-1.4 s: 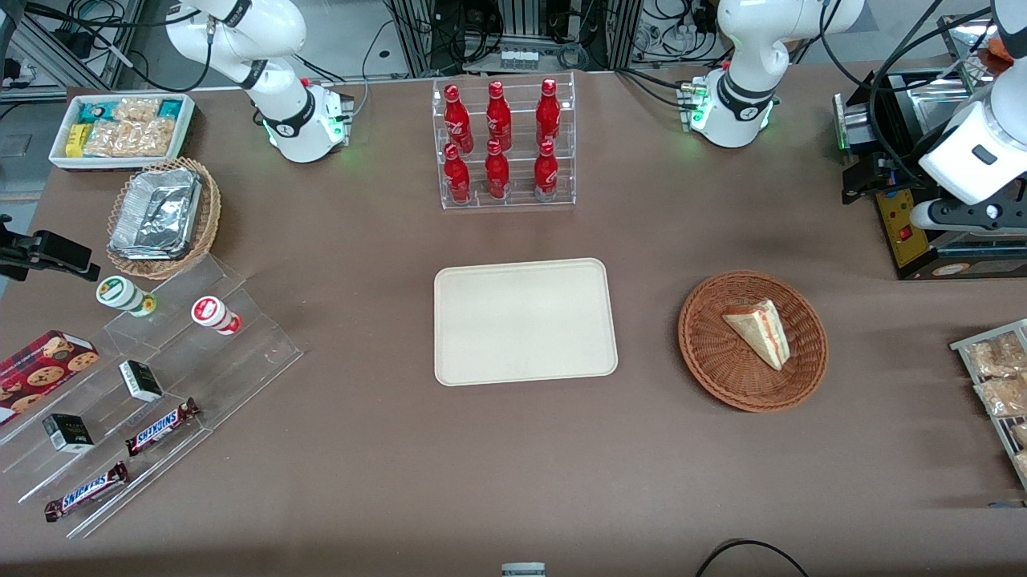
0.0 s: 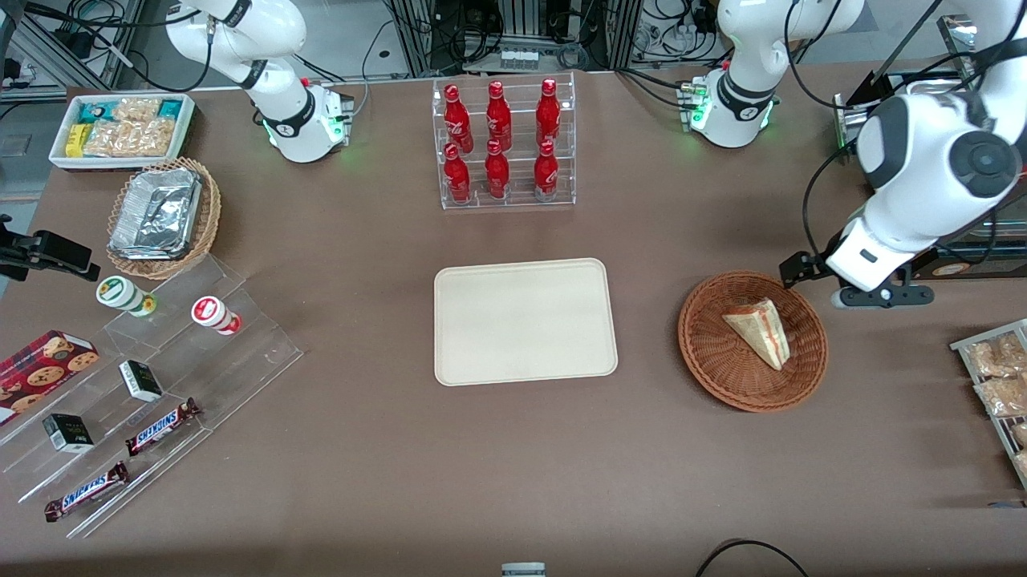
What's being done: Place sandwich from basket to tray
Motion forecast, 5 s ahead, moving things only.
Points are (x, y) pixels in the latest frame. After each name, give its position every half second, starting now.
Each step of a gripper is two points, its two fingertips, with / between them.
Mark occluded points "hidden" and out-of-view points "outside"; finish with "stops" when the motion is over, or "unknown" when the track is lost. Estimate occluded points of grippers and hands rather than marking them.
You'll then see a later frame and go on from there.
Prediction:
triangular sandwich: (761, 332) (761, 332) (761, 332) (761, 332) (761, 332) (754, 326) (706, 324) (619, 329) (550, 331) (529, 329) (528, 329)
gripper: (788, 284)/(840, 282) (772, 308)/(814, 292) (761, 322)/(792, 292) (753, 331)/(779, 300) (749, 330)/(768, 308) (751, 315)/(758, 307) (720, 306)/(727, 303) (615, 307)/(623, 305) (536, 313)/(543, 311) (521, 312)/(528, 309) (516, 317)/(535, 309)

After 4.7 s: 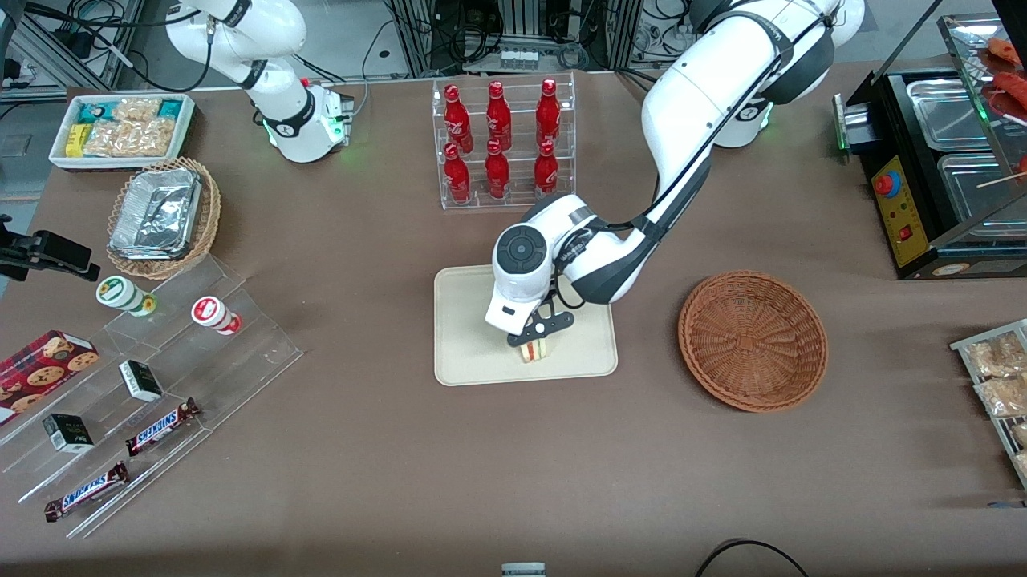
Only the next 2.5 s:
gripper: (523, 312)/(529, 310) (506, 321)/(538, 309) (513, 314)/(558, 297) (590, 336)/(638, 320) (655, 330)/(708, 319) (746, 270)/(805, 268)

